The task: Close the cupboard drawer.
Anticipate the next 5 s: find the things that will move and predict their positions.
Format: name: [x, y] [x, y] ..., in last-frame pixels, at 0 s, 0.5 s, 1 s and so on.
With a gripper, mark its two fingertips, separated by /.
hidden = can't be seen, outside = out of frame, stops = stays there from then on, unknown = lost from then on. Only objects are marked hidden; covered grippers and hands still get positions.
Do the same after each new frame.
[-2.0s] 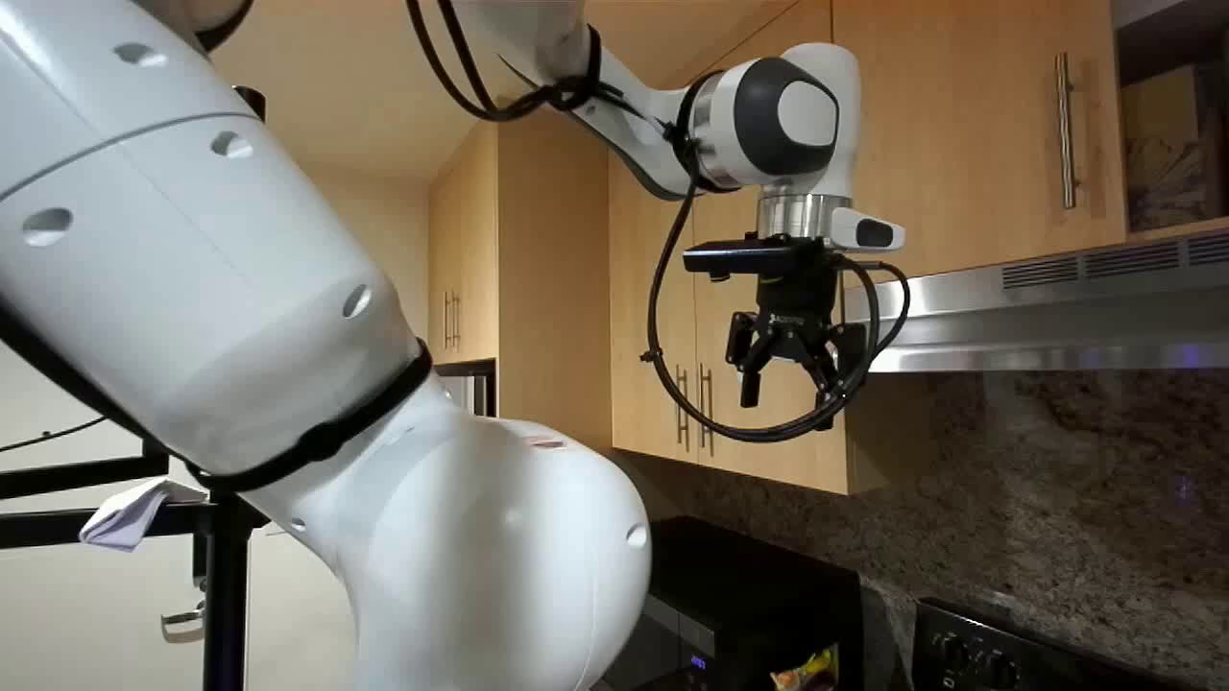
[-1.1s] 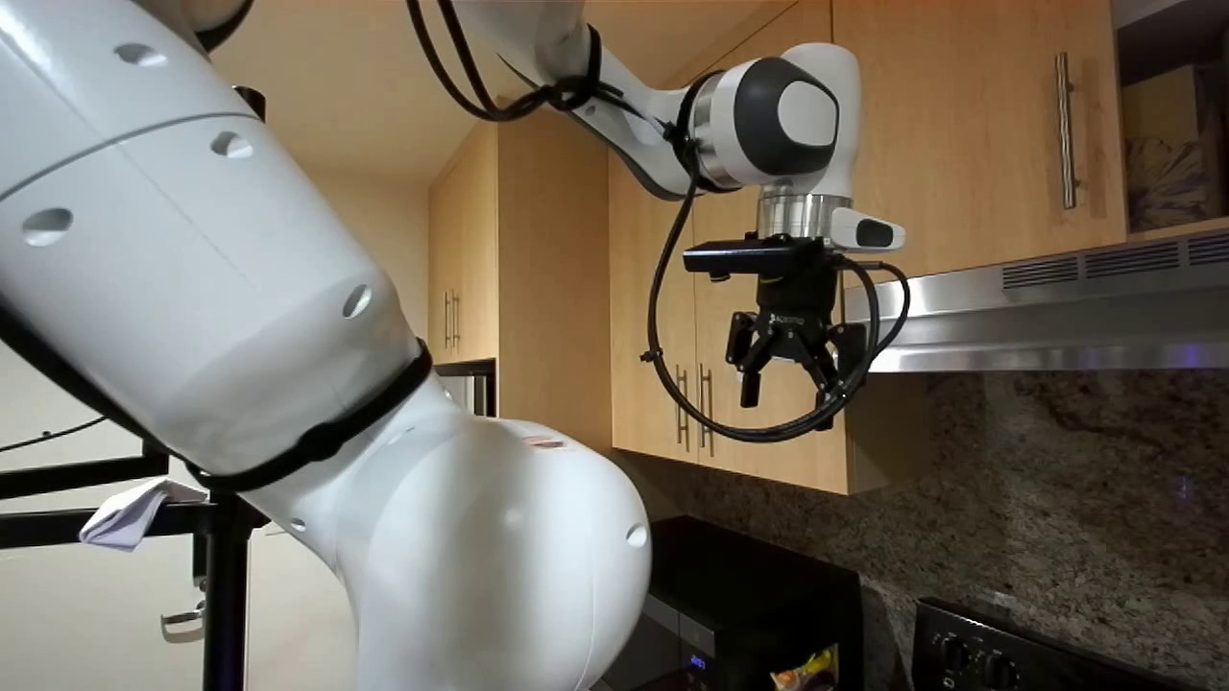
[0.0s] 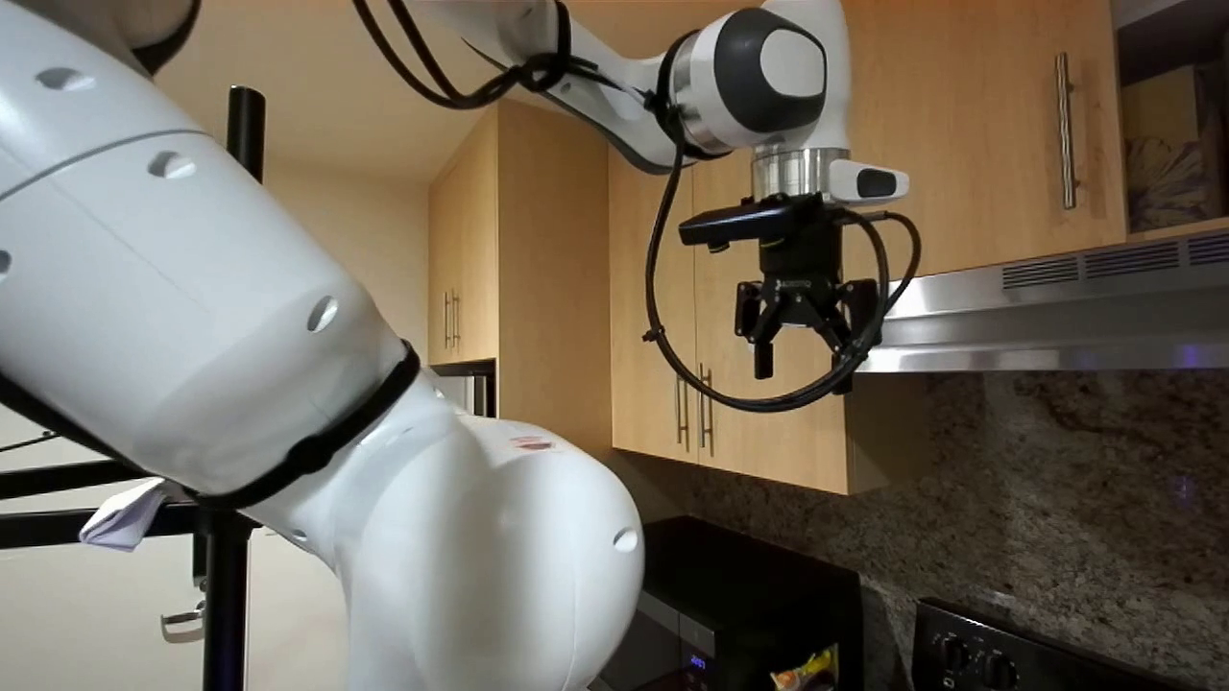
gripper: [839, 394]/[768, 381] [881, 351]/[801, 351] [922, 323]/[836, 325] [1097, 173]/[972, 211] [1164, 119]/[1020, 170] [1226, 92]/[1060, 146] outside outside outside outside outside

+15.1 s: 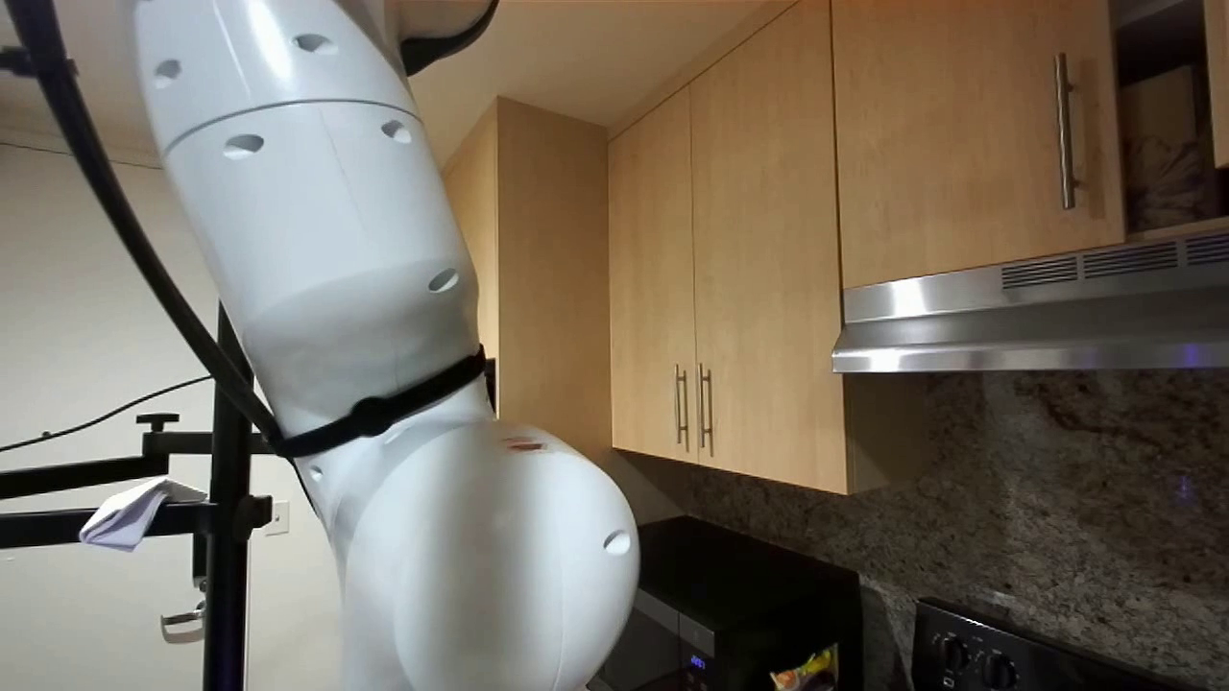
wooden cupboard door with metal handle: [1217, 81] [1202, 89] [1187, 96] [1176, 104] [1173, 108] stops
gripper: outside outside outside/[1063, 5] [1153, 2]/[1041, 46] [1099, 33]/[1000, 67] outside/[1016, 30] [1205, 4]/[1072, 57] outside/[1122, 142] outside/[1153, 170] outside/[1152, 180] outside/[1147, 180]

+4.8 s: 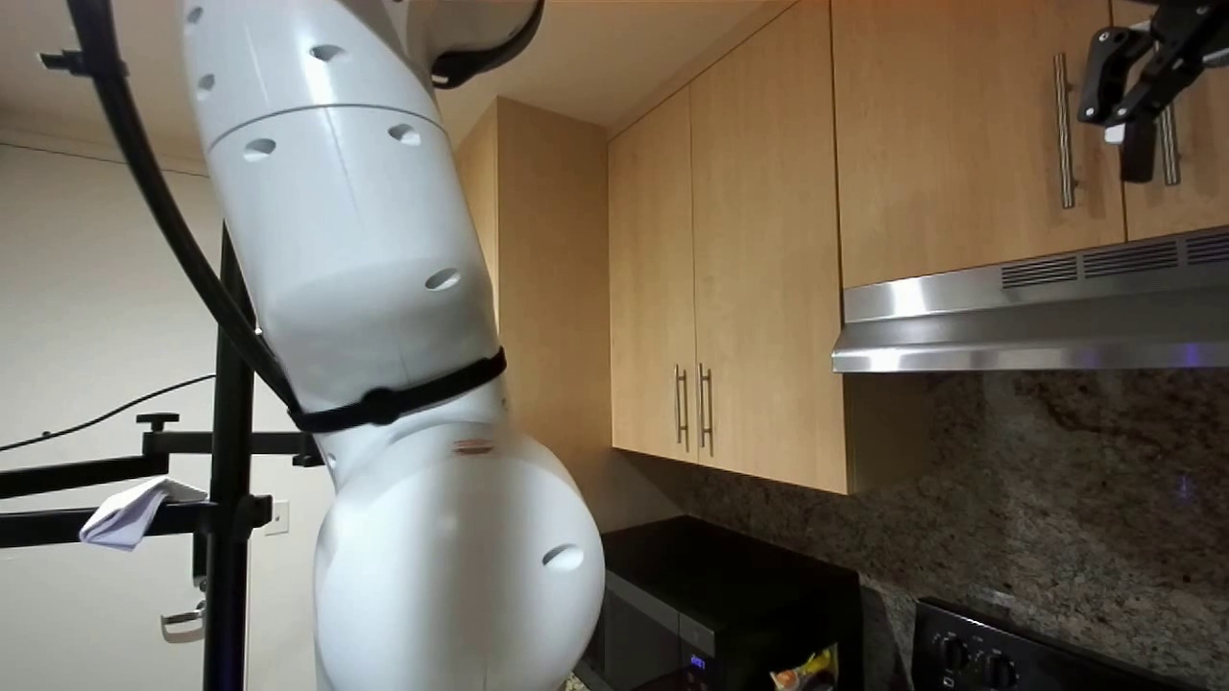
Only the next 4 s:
gripper: outside/[1147, 180] outside/[1129, 206] outside/[1152, 270] outside/[1156, 305] outside/[1106, 356] [1167, 474]/[1004, 454] [1166, 532]/[1001, 518] [1134, 552]/[983, 529] [1115, 538]/[979, 506]

